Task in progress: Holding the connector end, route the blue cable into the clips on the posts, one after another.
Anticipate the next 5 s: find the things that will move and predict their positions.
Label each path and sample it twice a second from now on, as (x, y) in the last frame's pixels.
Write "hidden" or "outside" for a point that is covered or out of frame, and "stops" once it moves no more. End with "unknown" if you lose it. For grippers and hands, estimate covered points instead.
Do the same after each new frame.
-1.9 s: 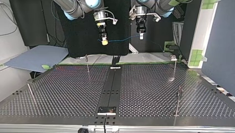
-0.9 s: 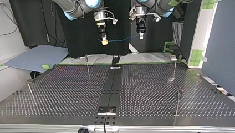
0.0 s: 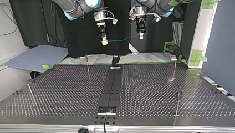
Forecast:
blue cable: (133, 36) (133, 36) (133, 36) (134, 35) (135, 34) (136, 34) (136, 34) (135, 33) (141, 37) (147, 43) (154, 53)
robot's left gripper: (141, 38) (141, 38) (141, 38) (141, 37) (141, 36) (143, 38) (144, 35) (141, 35) (148, 36) (154, 45) (164, 57)
robot's right gripper: (105, 42) (105, 42) (105, 42) (106, 41) (109, 36) (109, 36) (109, 36) (107, 39) (113, 45) (112, 54) (116, 60)

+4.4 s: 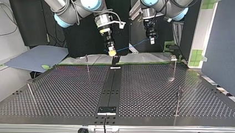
blue cable: (145, 40) (153, 51) (161, 61) (167, 70) (169, 72) (171, 73) (173, 75) (173, 78) (174, 80) (175, 82) (176, 84)
robot's left gripper: (153, 43) (162, 55) (178, 68) (192, 80) (190, 81) (191, 84) (191, 86) (195, 91) (192, 93) (198, 97) (196, 102)
robot's right gripper: (113, 53) (115, 59) (121, 66) (129, 70) (135, 70) (137, 74) (140, 79) (139, 82) (136, 83) (139, 85) (138, 87)

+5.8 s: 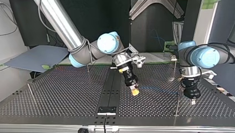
robot's left gripper: (194, 103) (193, 103) (192, 103) (191, 97) (188, 87) (190, 81) (188, 81) (184, 80) (182, 80) stops
robot's right gripper: (136, 90) (133, 92) (131, 93) (128, 94) (126, 95) (125, 95) stops

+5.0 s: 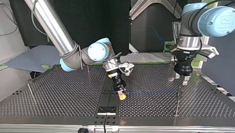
robot's left gripper: (182, 80) (179, 81) (174, 87) (171, 94) (166, 94) (167, 100) (168, 100) (167, 100) (166, 98) stops

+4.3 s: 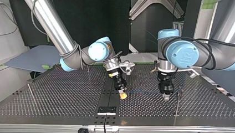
blue cable: (170, 89) (170, 88) (170, 87) (169, 86) (168, 86) (167, 85) (164, 85) (161, 84) (157, 82) (153, 79) (150, 76)
robot's left gripper: (166, 98) (165, 97) (164, 97) (149, 90) (136, 82) (134, 77) (128, 72) (121, 64) (116, 61) (113, 57) (113, 53)
robot's right gripper: (124, 94) (125, 94) (124, 93) (121, 85) (117, 81) (114, 73) (110, 66) (105, 61) (102, 54) (97, 47) (92, 46)

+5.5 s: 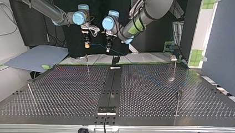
blue cable: (148, 75) (146, 73) (141, 75) (139, 72) (139, 71) (139, 70) (138, 69) stops
robot's left gripper: (108, 51) (103, 47) (102, 53) (100, 51) (99, 53) (99, 53) (97, 55) (95, 55) (95, 57) (94, 57) (91, 57)
robot's right gripper: (88, 45) (85, 45) (78, 46) (75, 48) (72, 49) (71, 48) (69, 50) (69, 49) (69, 50) (69, 51) (73, 53)

